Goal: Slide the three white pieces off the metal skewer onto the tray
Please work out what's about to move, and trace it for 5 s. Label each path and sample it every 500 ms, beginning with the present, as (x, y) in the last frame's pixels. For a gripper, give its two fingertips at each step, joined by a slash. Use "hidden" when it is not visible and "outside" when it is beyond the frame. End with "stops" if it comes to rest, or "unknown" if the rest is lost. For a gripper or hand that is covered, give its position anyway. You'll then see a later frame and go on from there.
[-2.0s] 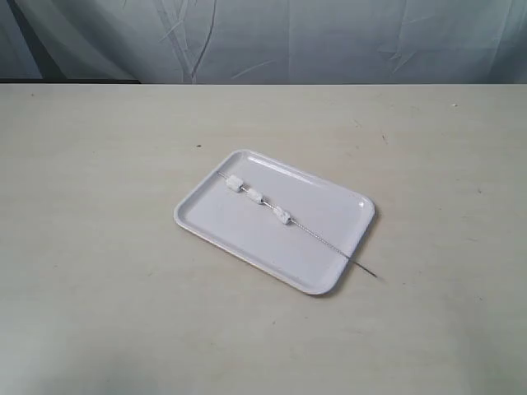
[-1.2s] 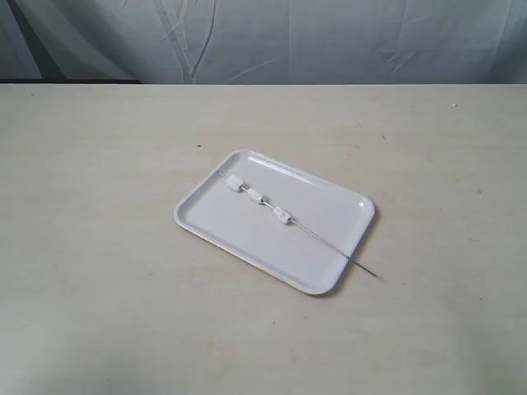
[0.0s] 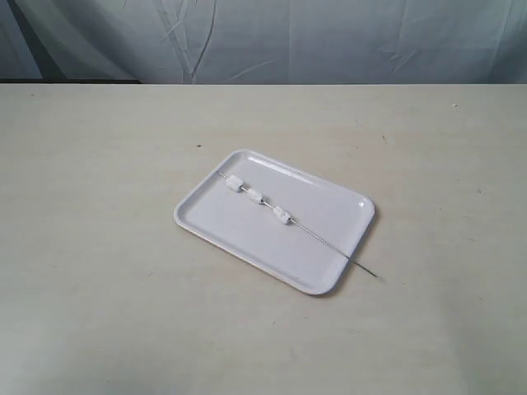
robot's left gripper: outside outside outside outside outside outside outside (125, 167)/(149, 172) (184, 228)/(209, 226) (199, 223)/(223, 216) (203, 221)/(226, 212)
robot's right gripper: outside outside outside outside outside outside outside (411, 178)/(411, 178) (372, 262)/(391, 250) (358, 278)/(373, 259) (357, 296)/(372, 277)

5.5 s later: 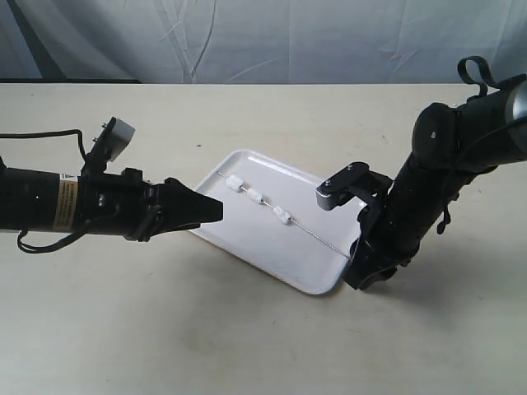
metal skewer: (297, 224) (297, 224) (293, 210) (289, 196) (304, 218) (306, 221) (307, 219) (309, 218) (314, 221) (324, 229) (333, 238)
small white piece: (235, 184) (235, 184) (228, 167) (221, 151) (228, 164) (231, 165) hidden hidden hidden hidden hidden
small white piece: (255, 196) (255, 196) (250, 181) (244, 165) (253, 181) (257, 184) (256, 180) (256, 178) (261, 182) (270, 189) (278, 201)
small white piece: (282, 215) (282, 215) (278, 200) (273, 186) (286, 206) (288, 209) (288, 205) (289, 204) (295, 207) (304, 215) (313, 225)
robot's left gripper: (203, 220)/(226, 212) (203, 220)/(226, 212) (204, 221)/(226, 210) (205, 209)/(226, 194) (227, 183)/(241, 154) (239, 176)/(253, 147) (238, 177)/(251, 151) (239, 174)/(250, 153) (242, 165)/(247, 155) (241, 161)/(246, 151) (238, 177)/(244, 168)
robot's right gripper: (351, 290)/(365, 275) (355, 284)/(360, 279) (355, 272)/(356, 271) (358, 260)/(359, 259) (379, 292)/(380, 291) (380, 297)/(381, 296) (382, 293)/(383, 292) (384, 295)/(385, 294) (391, 296)/(391, 295) (404, 308)/(405, 307) (416, 319)/(417, 318)

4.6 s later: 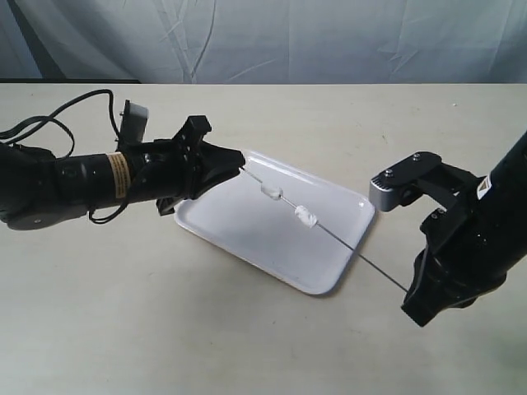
metal skewer: (326, 230) (336, 241) (340, 236) (331, 221) (319, 212) (316, 217) (319, 215) (321, 219) (329, 239) (327, 232) (326, 220)
small white piece: (272, 191) (282, 203) (287, 198) (281, 182) (272, 169) (269, 175) (272, 174) (248, 156) (212, 146) (228, 186) (245, 208)
small white piece: (306, 216) (316, 228) (320, 223) (313, 207) (301, 197) (298, 202) (301, 199) (301, 202) (308, 225) (307, 216) (306, 204)
robot's left gripper: (241, 168)/(246, 158) (237, 177)/(243, 168) (233, 173)/(239, 164) (256, 194)/(266, 180) (252, 181)/(263, 165) (276, 181)/(286, 166) (279, 171)/(284, 164) (255, 152)/(259, 144) (217, 143)/(221, 136) (228, 192)/(235, 187) (244, 197)/(256, 184)
robot's right gripper: (407, 311)/(408, 310) (419, 321)/(420, 320) (427, 326)/(428, 325) (410, 300)/(411, 300) (387, 298)/(388, 298) (387, 304)/(388, 303) (392, 305)/(393, 304) (395, 310)/(396, 309) (409, 325)/(410, 324) stops

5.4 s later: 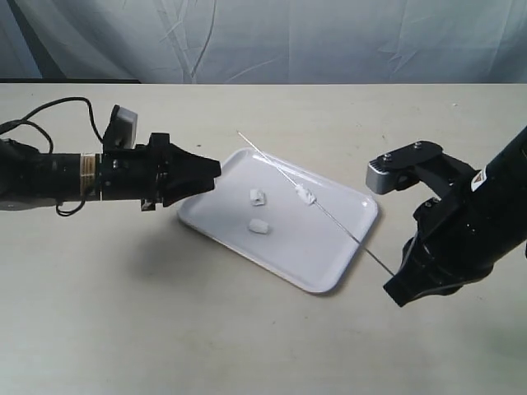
metal skewer: (324, 211) (319, 182) (316, 177) (314, 177) (308, 174) (306, 173) (303, 173) (316, 199) (332, 232) (335, 207) (311, 167)
small white piece: (306, 194) (303, 167) (302, 162) (302, 165) (299, 166) (296, 165) (293, 164) (267, 160) (235, 155) (235, 193) (245, 223)
robot's left gripper: (217, 182)/(224, 167) (262, 207)/(271, 190) (295, 176)/(303, 157) (301, 167)/(310, 149) (296, 170)/(307, 153) (309, 163)/(319, 149) (309, 159)/(313, 154) (280, 142)/(283, 137) (235, 130)/(238, 125) (244, 190)/(248, 187) (249, 206)/(267, 199)
robot's right gripper: (394, 298)/(395, 297) (381, 272)/(382, 272) (374, 268)/(375, 267) (368, 270)/(369, 270) (363, 270)/(364, 269) (362, 270)/(364, 269) (365, 273)/(366, 273) (386, 340)/(387, 340) (396, 364)/(397, 364) (380, 313)/(381, 312) (342, 249)/(343, 248)

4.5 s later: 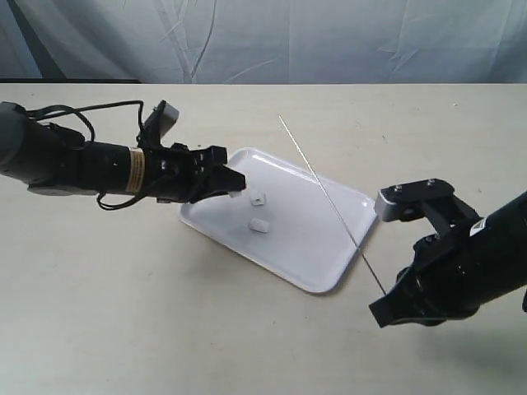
metal skewer: (337, 212) (313, 165) (299, 193) (314, 215) (318, 221) stops
small white piece: (234, 190) (245, 222) (240, 228) stops
robot's left gripper: (242, 186)/(246, 183) (249, 206)/(267, 199) (220, 180)/(238, 174) (215, 167)/(230, 161) outside outside outside outside outside outside outside
robot's right gripper: (381, 318)/(383, 318) (346, 250)/(347, 250) (341, 279)/(342, 279) (351, 289)/(368, 284) (389, 47)/(411, 38) outside outside outside outside outside outside

